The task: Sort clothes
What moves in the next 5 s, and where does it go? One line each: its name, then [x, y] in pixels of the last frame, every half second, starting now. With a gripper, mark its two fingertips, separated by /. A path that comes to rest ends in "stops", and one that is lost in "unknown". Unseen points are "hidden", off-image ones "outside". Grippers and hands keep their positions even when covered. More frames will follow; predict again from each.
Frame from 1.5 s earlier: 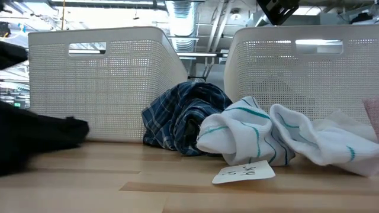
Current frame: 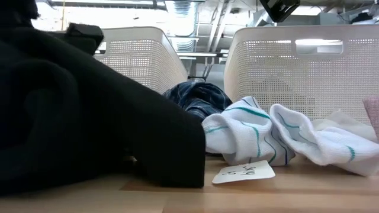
black garment: [80, 115] [90, 83] [100, 50] [109, 22] [115, 12] [121, 3] [148, 1] [148, 3] [135, 3] [156, 1] hidden
handwritten paper tag: [245, 172] [238, 172] [231, 172] [226, 172] stops

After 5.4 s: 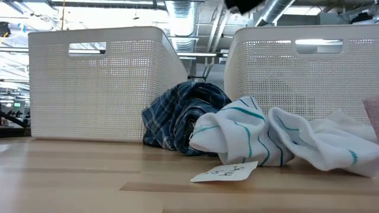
black garment: [244, 2] [268, 13] [281, 45] [289, 72] hidden hidden hidden hidden hidden hidden hidden
right gripper: outside [268, 9]/[274, 9] [279, 45]/[285, 45] [284, 65]/[290, 65] [265, 78]/[271, 78] [268, 79]/[282, 79] [281, 72]/[305, 72] [269, 72]/[295, 75] [261, 38]/[284, 43] outside outside

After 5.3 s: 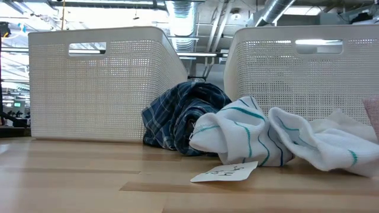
pink garment: [374, 117] [374, 117] [374, 117] [374, 117] [371, 114] [350, 101] [329, 88] [310, 74] [297, 60] [291, 47] [288, 31]
white socks with teal stripes: [280, 137] [280, 137] [280, 137] [280, 137] [273, 136] [236, 132] [199, 127] [158, 127] [128, 138] [126, 148] [126, 148]
handwritten paper tag: [226, 172] [226, 172] [226, 172] [226, 172] [217, 171] [171, 167] [124, 162] [92, 157] [86, 153] hidden hidden
left gripper: outside outside outside outside outside outside outside outside [305, 30]/[305, 21] [297, 21]/[297, 13] outside

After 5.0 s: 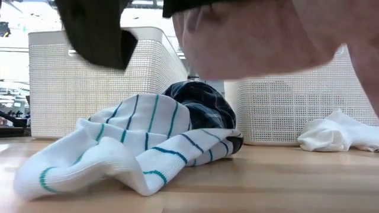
pink garment: [287, 33] [296, 6] hidden hidden [225, 2] [228, 2] [283, 12] [302, 22] [306, 32] [308, 37] hidden
left gripper: outside outside outside outside outside outside [287, 14]/[287, 9] [284, 29]/[285, 24] [280, 50]/[282, 44] [276, 59]/[281, 52] [269, 64]/[283, 50]

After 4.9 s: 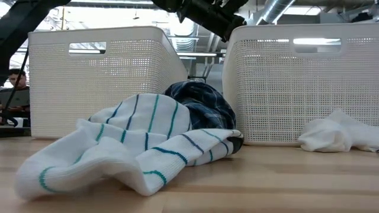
right gripper: outside outside outside [265, 33]/[278, 35] [267, 72]/[284, 75] [259, 85]/[274, 88] [271, 73]/[286, 75] [289, 37]/[309, 35] [300, 14]/[328, 7] [321, 39]/[356, 28] [326, 70]/[361, 70]

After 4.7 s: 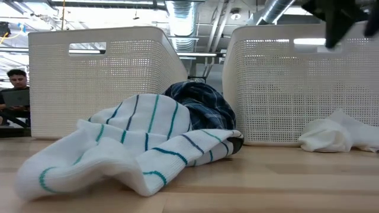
plain white sock: [340, 133] [340, 133] [328, 118] [309, 94] [289, 70] hidden hidden hidden hidden hidden hidden
right gripper: [329, 49]/[367, 37] [324, 85]/[357, 93] outside outside outside outside outside outside outside outside outside

